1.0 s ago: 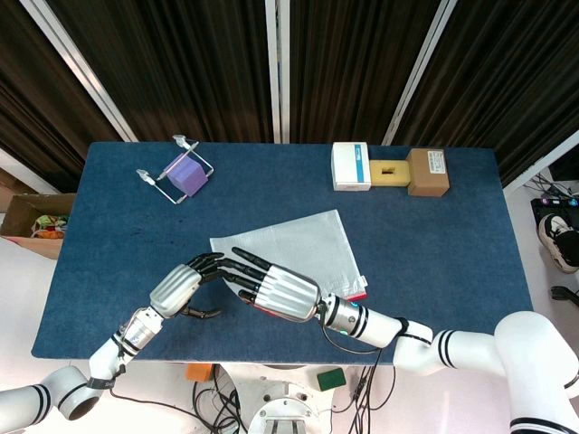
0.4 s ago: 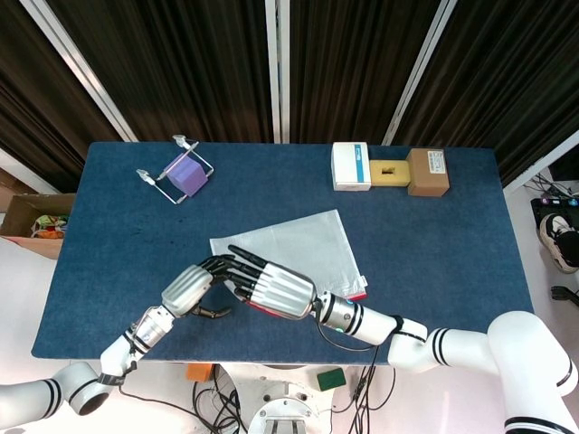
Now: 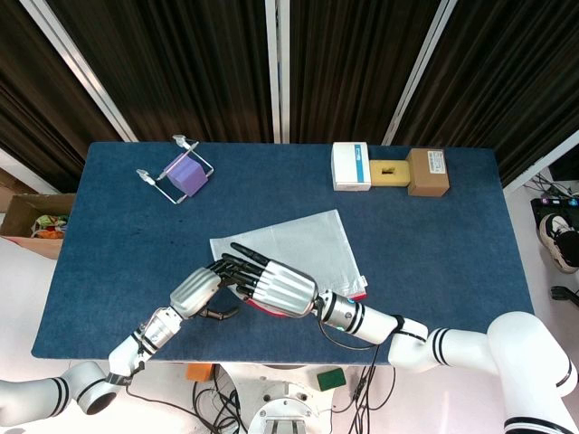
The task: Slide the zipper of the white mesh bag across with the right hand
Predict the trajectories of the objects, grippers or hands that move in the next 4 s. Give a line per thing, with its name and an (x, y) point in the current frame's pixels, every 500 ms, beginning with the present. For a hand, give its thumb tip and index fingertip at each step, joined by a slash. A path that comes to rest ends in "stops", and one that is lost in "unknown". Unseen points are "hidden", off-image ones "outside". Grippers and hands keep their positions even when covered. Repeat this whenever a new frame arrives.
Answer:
white mesh bag with red zipper: (291, 263) (291, 263) (289, 262) (280, 262) (279, 259) (277, 257) (274, 256) (275, 263) (274, 266)
left robot hand: (238, 309)/(241, 280) (242, 304)/(243, 285) (237, 304)/(238, 293) (231, 292)/(230, 283) (221, 280)/(222, 270) (211, 271)/(209, 262) (203, 271)/(200, 262) (207, 278)/(210, 249) (169, 279)/(171, 233)
right robot hand: (240, 293)/(235, 286) (242, 297)/(238, 288) (246, 298)/(242, 291) (248, 298)/(237, 286) (252, 297)/(241, 281) (294, 296)/(284, 278) (359, 293)/(354, 275) (368, 294)/(356, 279) (401, 286)/(385, 250)

